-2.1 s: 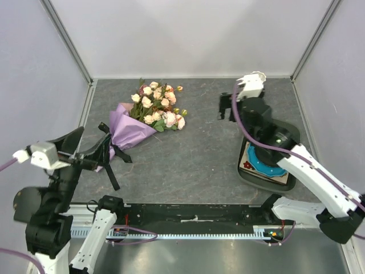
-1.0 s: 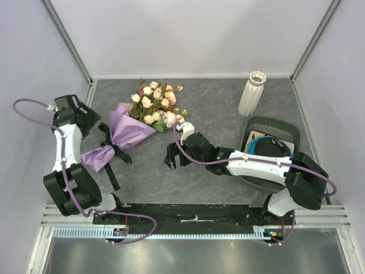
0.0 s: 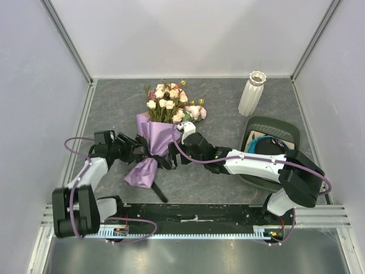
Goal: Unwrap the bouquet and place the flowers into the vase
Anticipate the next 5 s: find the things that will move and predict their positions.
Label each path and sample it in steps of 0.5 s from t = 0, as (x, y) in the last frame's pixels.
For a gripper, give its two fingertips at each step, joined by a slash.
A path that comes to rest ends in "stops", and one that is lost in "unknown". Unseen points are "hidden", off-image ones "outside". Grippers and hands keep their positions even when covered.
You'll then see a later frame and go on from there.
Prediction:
black ribbon: (153, 164) (154, 165) (155, 166) (155, 166) (155, 166) (155, 166) (154, 165) (154, 163) (151, 159) (149, 154) (148, 148)
purple and pink wrapping paper: (153, 150) (155, 150) (156, 151) (156, 151) (156, 151) (156, 151) (156, 151) (156, 151) (151, 149) (146, 146) (147, 146)
robot's left gripper: (138, 154)/(142, 144) (136, 141)/(141, 134) (141, 154)/(145, 149) (141, 155)/(145, 150) (140, 160)/(143, 153) (136, 163)/(140, 153) (139, 165)/(141, 161) (139, 156)/(139, 156) (138, 148)/(138, 148) (141, 139)/(141, 139) (136, 119)/(136, 119)
robot's right gripper: (168, 158)/(184, 151) (172, 161)/(184, 151) (166, 167)/(172, 160) (169, 156)/(170, 156) (168, 158)/(174, 152) (167, 159)/(173, 153) (166, 159)/(172, 153) (164, 159)/(171, 153) (156, 158)/(162, 152) (150, 157)/(156, 151) (149, 157)/(155, 151)

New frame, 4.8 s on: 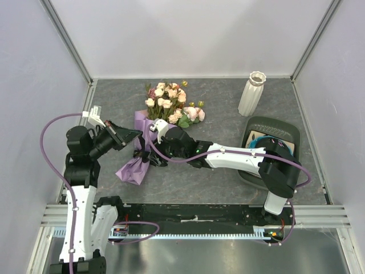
black ribbon: (148, 152) (148, 144) (154, 149) (140, 150) (134, 153) (132, 155) (133, 156) (135, 155) (143, 157) (149, 162) (166, 166)
purple and pink wrapping paper: (145, 146) (148, 146) (154, 151) stops
robot's left gripper: (140, 131)/(140, 131) (136, 111)/(136, 111) (144, 123)/(144, 123) (119, 130)/(119, 130) (112, 135)/(112, 135) (115, 141)/(115, 141) (114, 140)/(114, 140) (112, 141)/(112, 141) (110, 141)/(110, 141) (102, 146)/(115, 137) (128, 141)/(135, 137)
robot's right gripper: (149, 157)/(155, 151) (152, 154)/(159, 148) (165, 150)/(174, 142) (152, 162)/(156, 157) (143, 159)/(146, 155) (147, 160)/(149, 156) (148, 156)/(148, 156) (140, 144)/(140, 144) (180, 125)/(180, 125) (194, 163)/(195, 163) (173, 160)/(183, 154)

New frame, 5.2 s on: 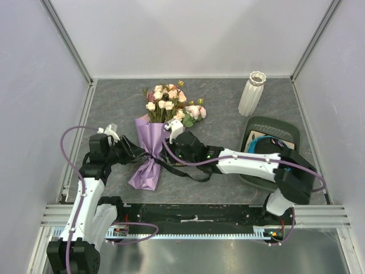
black ribbon: (173, 168) (176, 170) (178, 171) (178, 171) (179, 171) (179, 171) (179, 171) (179, 170) (177, 170) (172, 165) (165, 158)
robot's left gripper: (140, 152)/(144, 150) (149, 160)/(149, 160) (148, 163)/(148, 163) (150, 158)/(150, 158) (151, 163)/(151, 163) (151, 162)/(152, 162) (151, 166)/(151, 166) (150, 167)/(150, 167) (148, 167)/(148, 167) (146, 167)/(146, 167) (145, 167)/(145, 167)
robot's right gripper: (160, 154)/(164, 151) (156, 159)/(156, 159) (155, 162)/(155, 162) (156, 163)/(156, 163) (156, 159)/(156, 159) (155, 160)/(155, 160) (155, 161)/(155, 161) (154, 162)/(155, 160) (153, 160)/(153, 160) (159, 157)/(159, 157) (163, 152)/(163, 152)

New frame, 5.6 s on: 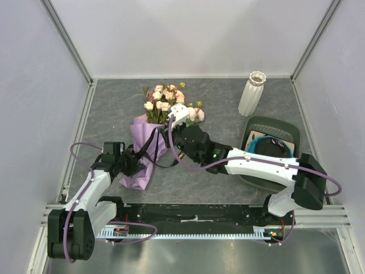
black ribbon: (158, 150) (189, 122) (220, 95) (244, 124) (230, 132) (218, 109) (226, 126) (246, 143) (221, 158) (220, 170) (220, 170)
robot's left gripper: (143, 166)/(143, 166) (142, 166)/(142, 166) (142, 166)/(142, 166) (140, 162)/(140, 162) (143, 151)/(144, 150) (143, 150)/(146, 148) (144, 150)/(147, 147) (144, 150)/(148, 147) (145, 150)/(148, 147) (146, 151)/(150, 147) (146, 136)/(152, 136)
robot's right gripper: (159, 127)/(159, 127) (179, 72)/(179, 72) (270, 19)/(270, 19) (232, 78)/(232, 78) (232, 88)/(232, 88) (246, 35)/(246, 35) (258, 82)/(258, 82) (290, 83)/(290, 83) (227, 115)/(227, 115) (232, 149)/(232, 149) (226, 147)/(244, 150)

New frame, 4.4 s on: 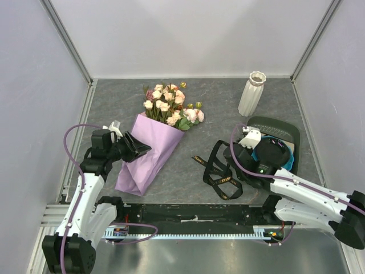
purple and pink wrapping paper: (148, 152) (147, 153) (146, 154) (145, 155) (137, 142) (145, 141) (150, 145) stops
bunch of peach roses: (159, 118) (159, 118) (159, 118) (159, 118) (154, 111) stops
pink rose stem: (178, 128) (178, 128) (178, 128) (178, 128) (172, 121) stops
robot's left gripper: (146, 151)/(150, 147) (146, 136)/(153, 137) (142, 139)/(148, 137) (147, 159)/(152, 154) (143, 142)/(149, 136) (152, 150)/(157, 144) (146, 147)/(155, 142) (144, 155)/(157, 156) (144, 150)/(146, 151) (139, 139)/(147, 141) (125, 137)/(125, 137)
robot's right gripper: (232, 149)/(232, 149) (226, 147)/(244, 151) (193, 160)/(203, 158) (169, 157)/(177, 155) (158, 138)/(165, 136) (184, 134)/(198, 132) (183, 132)/(194, 128) (173, 167)/(178, 165) (172, 168)/(177, 165) (169, 168)/(175, 165) (168, 170)/(174, 167)

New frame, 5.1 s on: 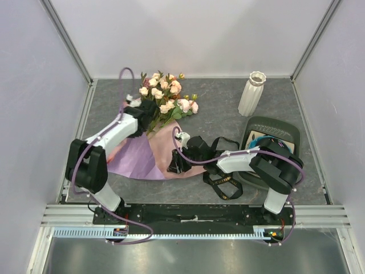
purple and pink wrapping paper: (150, 146) (142, 144) (137, 143) (131, 149) (129, 153) (131, 152) (131, 151) (131, 150) stops
bunch of peach roses: (153, 110) (153, 110) (153, 110) (153, 110) (153, 110) (153, 110) (153, 110) (153, 110) (153, 110) (147, 110) (145, 111)
pink rose stem: (171, 119) (171, 119) (171, 119) (171, 119) (171, 119) (171, 119) (171, 119) (171, 119) (171, 119) (169, 112) (185, 107)
robot's left gripper: (120, 135)/(120, 135) (82, 125)/(93, 119) (97, 117)/(110, 110) (109, 119)/(120, 114) (128, 145)/(135, 137) (137, 139)/(145, 133) (144, 128)/(154, 126) (155, 120)/(165, 121) (157, 129)/(163, 130) (160, 126)/(160, 126) (180, 119)/(180, 119)
robot's right gripper: (168, 170)/(173, 167) (161, 169)/(167, 166) (135, 164)/(142, 158) (132, 197)/(138, 188) (145, 186)/(152, 180) (168, 174)/(173, 171) (170, 170)/(175, 168) (173, 165)/(179, 161) (178, 160)/(184, 157) (180, 158)/(186, 156) (189, 121)/(199, 122)

